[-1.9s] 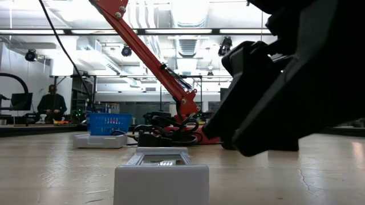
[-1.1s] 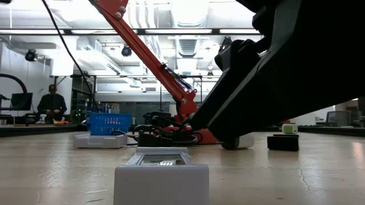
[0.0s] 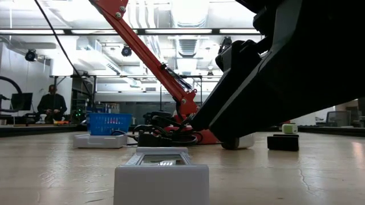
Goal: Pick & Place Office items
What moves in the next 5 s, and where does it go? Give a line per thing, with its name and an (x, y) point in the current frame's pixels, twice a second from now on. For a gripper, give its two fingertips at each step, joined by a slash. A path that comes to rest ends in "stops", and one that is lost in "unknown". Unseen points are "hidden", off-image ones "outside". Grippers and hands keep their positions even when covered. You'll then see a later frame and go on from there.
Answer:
small pink and white item: hidden hidden hidden hidden (128, 80) (123, 88) (118, 101) (119, 111) (115, 121) stops
robot's left gripper: outside outside (123, 9)/(124, 8) (132, 40)/(134, 40) (133, 71)/(136, 71) (124, 88)/(127, 89) (116, 104)/(119, 105) (117, 113)/(119, 115) (113, 120)/(115, 123) stops

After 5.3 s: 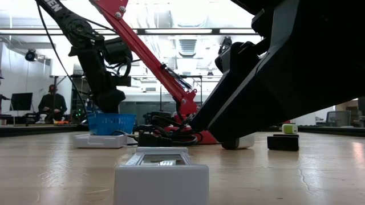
white box with clear window: (161, 177) (161, 177) (161, 177) (161, 177) (161, 177) (161, 177) (161, 177) (74, 170) (35, 167) stops
robot's left gripper: (112, 118)/(117, 122) (114, 89)/(120, 92) (109, 68)/(113, 65) (108, 63)/(107, 56) (83, 68)/(65, 56) (50, 74)/(14, 56) (47, 91)/(6, 71) (34, 89)/outside (25, 84)/outside (9, 92)/outside (57, 104)/outside
robot's right gripper: (213, 138)/(196, 131) (212, 136)/(195, 130) (216, 140)/(195, 129) (237, 150)/(204, 139) (260, 174)/(223, 156) (291, 187)/(276, 183) (235, 161)/(235, 161) (122, 189)/(121, 189) (95, 165)/(95, 165) (184, 124)/(184, 124) (230, 138)/(229, 137)

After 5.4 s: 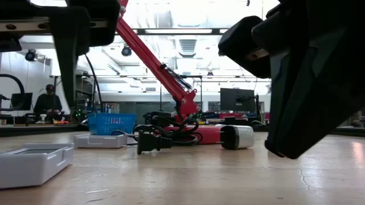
white box with clear window: (32, 166) (32, 166) (32, 166) (31, 166) (31, 166) (31, 166) (31, 166) (31, 166) (21, 135) (9, 60) (18, 30)
robot's left gripper: (72, 105)/outside (84, 97)/outside (85, 148)/outside (86, 170)/outside (64, 175)/(14, 185) (60, 176)/(9, 187) (57, 177)/(4, 188) (55, 176)/(0, 188) (25, 158)/outside outside outside
robot's right gripper: (277, 153)/(276, 153) (285, 156)/(284, 156) (292, 153)/(290, 153) (303, 157)/(301, 156) (305, 157)/(303, 157) (306, 157)/(304, 157) (305, 157)/(303, 156) (304, 156)/(302, 155) (303, 155)/(301, 155) (302, 155)/(300, 155) (300, 155)/(298, 155)

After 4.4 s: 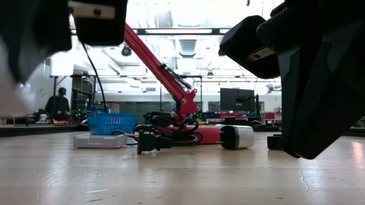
white box with clear window: (5, 85) (16, 36) (26, 7) (79, 61) (105, 87) (118, 96) (121, 99) (119, 100) (117, 105) (115, 115) (113, 121)
robot's left gripper: outside outside outside (96, 67)/(88, 67) (113, 85)/(112, 87) (123, 93)/(125, 95) (125, 96)/(129, 98) (122, 95)/(126, 97) (119, 99)/(122, 102) (114, 114)/(117, 116) (114, 120)/(116, 122)
robot's right gripper: (302, 155)/(300, 155) (301, 155)/(299, 155) (298, 154)/(296, 154) (296, 153)/(294, 152) (290, 148)/(287, 148) (291, 150)/(288, 150) (291, 150)/(289, 150) (291, 150)/(289, 150) (292, 150)/(290, 150) (300, 152)/(297, 152) (301, 153)/(298, 152)

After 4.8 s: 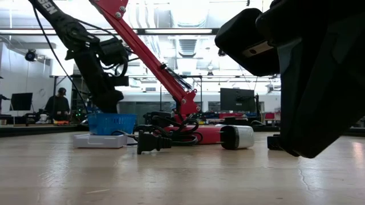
robot's left gripper: (114, 121)/(116, 123) (115, 120)/(117, 122) (115, 120)/(117, 122) (115, 120)/(117, 122) (116, 115)/(120, 119) (138, 96)/(139, 97) (153, 105)/(151, 108) (161, 117)/(159, 121) (160, 121)/(157, 123) (166, 119)/(164, 120) (166, 126)/(163, 128)
robot's right gripper: (301, 153)/(298, 152) (301, 153)/(298, 152) (300, 153)/(298, 152) (300, 153)/(298, 152) (303, 153)/(301, 153) (303, 153)/(300, 153) (302, 155)/(300, 154) (302, 155)/(300, 154) (302, 155)/(300, 154) (304, 156)/(302, 156) (307, 158)/(305, 158)

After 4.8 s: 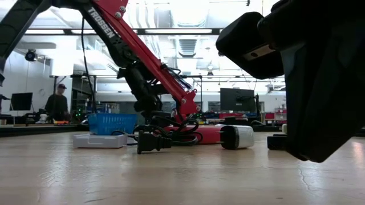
robot's left gripper: (164, 126)/(162, 128) (167, 126)/(164, 127) (166, 126)/(164, 127) (166, 127)/(165, 127) (167, 127)/(164, 128) (166, 122)/(165, 123) (138, 111)/(139, 113) (118, 104)/(119, 106) (115, 115)/(117, 118) (114, 122)/(116, 125) (115, 120)/(116, 123)
robot's right gripper: (307, 158)/(304, 157) (308, 158)/(305, 158) (308, 159)/(305, 158) (309, 159)/(306, 159) (310, 162)/(308, 161) (286, 142)/(285, 142) (302, 146)/(300, 146) (322, 158)/(320, 158) (331, 158)/(328, 157) (331, 153)/(329, 152) (323, 152)/(321, 151)

